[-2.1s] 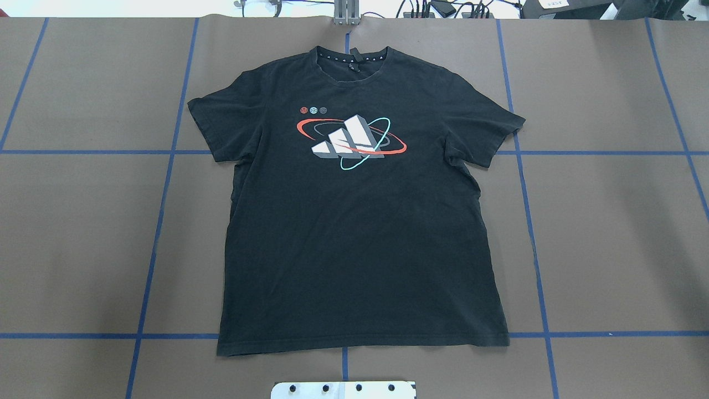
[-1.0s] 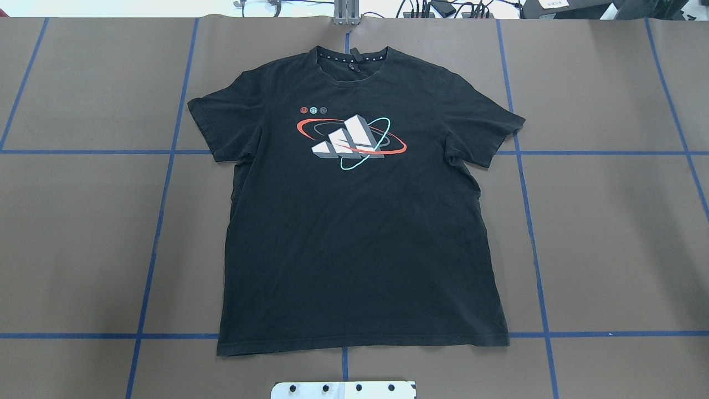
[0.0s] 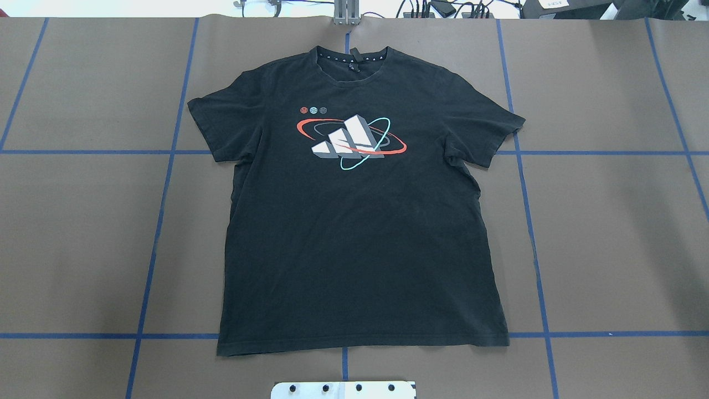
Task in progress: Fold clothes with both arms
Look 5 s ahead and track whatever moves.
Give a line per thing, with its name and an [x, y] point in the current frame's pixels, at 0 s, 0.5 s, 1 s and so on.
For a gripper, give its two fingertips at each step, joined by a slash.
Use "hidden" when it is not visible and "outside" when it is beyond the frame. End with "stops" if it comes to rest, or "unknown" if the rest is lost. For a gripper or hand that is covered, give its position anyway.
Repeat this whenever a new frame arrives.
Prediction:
robot's right gripper: outside outside outside [594, 114]/[631, 124] [538, 94]/[572, 105] [517, 104]/[549, 114] [507, 112]/[533, 119] [510, 118]/[534, 124] [518, 121]/[521, 122] [497, 109]/[497, 109] [435, 101]/[435, 101]

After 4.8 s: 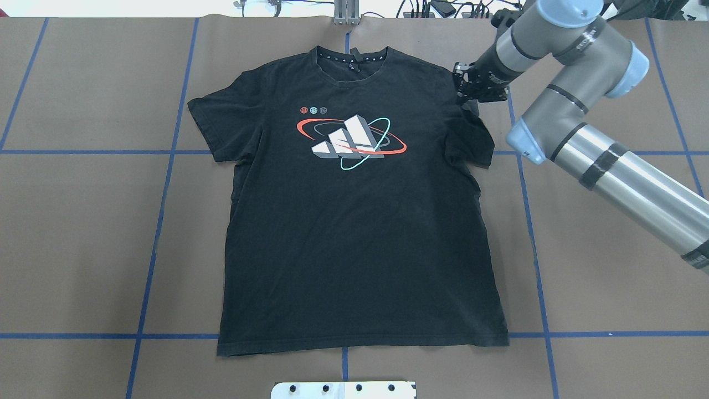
robot's left gripper: outside outside outside outside [75, 85]/[108, 91] [146, 94]/[174, 101] [169, 104]/[189, 108] [181, 105]/[197, 108] [184, 105]/[199, 108] [187, 106]/[200, 109] [194, 107]/[195, 107]
robot's right gripper: [458, 103]/[458, 103] [411, 101]/[412, 101] [403, 107]/[403, 108] [385, 101]/[406, 112] [413, 118]/[447, 136] [453, 140]/[487, 159] [467, 148]/[502, 166] stops

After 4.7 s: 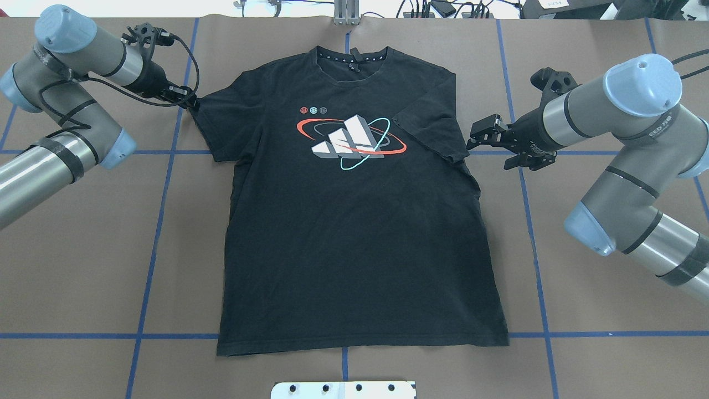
robot's left gripper: [188, 107]/[199, 109] [198, 103]/[198, 103] [228, 89]/[228, 89] [281, 97]/[281, 96] [293, 93]/[293, 93] [291, 91]/[304, 88] [259, 106]/[290, 97] [216, 135]/[246, 127] [207, 140]/[236, 132] [207, 138]/[236, 130] [198, 143]/[227, 135]
robot's right gripper: [470, 147]/[504, 165] [470, 145]/[504, 164] [472, 145]/[506, 163] [474, 146]/[508, 164] [477, 149]/[511, 167] [476, 148]/[510, 166] [467, 169]/[500, 192] [469, 225]/[503, 254] [479, 290]/[510, 323] [489, 318]/[515, 347] [494, 336]/[517, 360]

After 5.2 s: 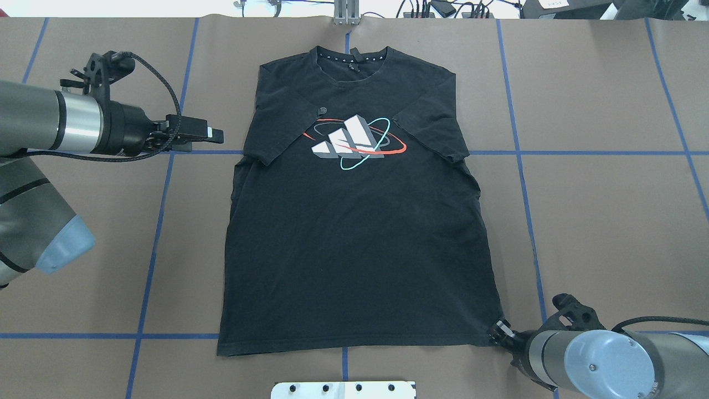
robot's left gripper: [194, 145]/[223, 137] [189, 148]/[218, 140] [191, 177]/[220, 159] [191, 278]/[224, 255] [193, 355]/[226, 334] [195, 365]/[225, 346] [202, 363]/[229, 346] [211, 359]/[237, 343] [214, 353]/[238, 338] [216, 350]/[236, 338] [227, 345]/[228, 344]
robot's right gripper: [494, 339]/[516, 361] [503, 349]/[503, 349] [503, 348]/[503, 348] [513, 350]/[513, 350] stops

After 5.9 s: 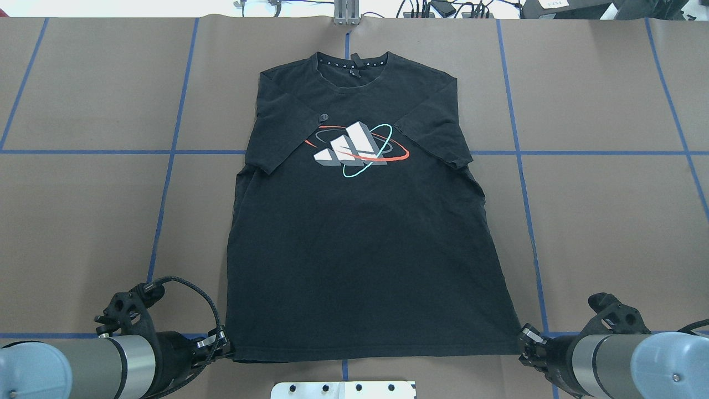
black printed T-shirt: [363, 217] [365, 203] [365, 189] [361, 171] [357, 152] [352, 141] [346, 135] [342, 130] stops
robot's left gripper: [232, 347]/[232, 347] [230, 315]/[231, 314] [249, 202]/[249, 201] [244, 131]/[244, 131] [239, 95]/[239, 95] [231, 74]/[232, 74] [226, 76]/[227, 75] [220, 78]/[220, 77] [217, 79]/[222, 75] [205, 74]/[220, 59] [200, 67]/[224, 42]
robot's right gripper: [525, 359]/[525, 359] [533, 351]/[533, 351] [490, 243]/[490, 243] [493, 152]/[493, 152] [478, 105]/[478, 105] [470, 88]/[470, 88] [463, 83]/[463, 83] [465, 82]/[465, 82] [456, 73]/[456, 73] [451, 70]/[452, 71] [436, 64]/[455, 89]

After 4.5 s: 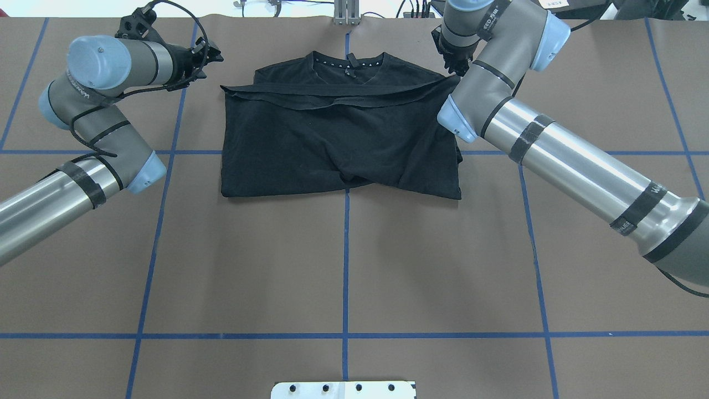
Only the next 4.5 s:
robot's left gripper: [205, 73]/[220, 58] [200, 67]/[225, 42] stops
robot's right gripper: [450, 69]/[452, 71] [436, 64]/[456, 91] [460, 116]/[477, 145] [458, 166]/[474, 194] [450, 179]/[467, 206] [451, 187]/[464, 207] [454, 196]/[454, 196] [480, 212]/[480, 212] [460, 183]/[468, 196] [451, 164]/[471, 198]

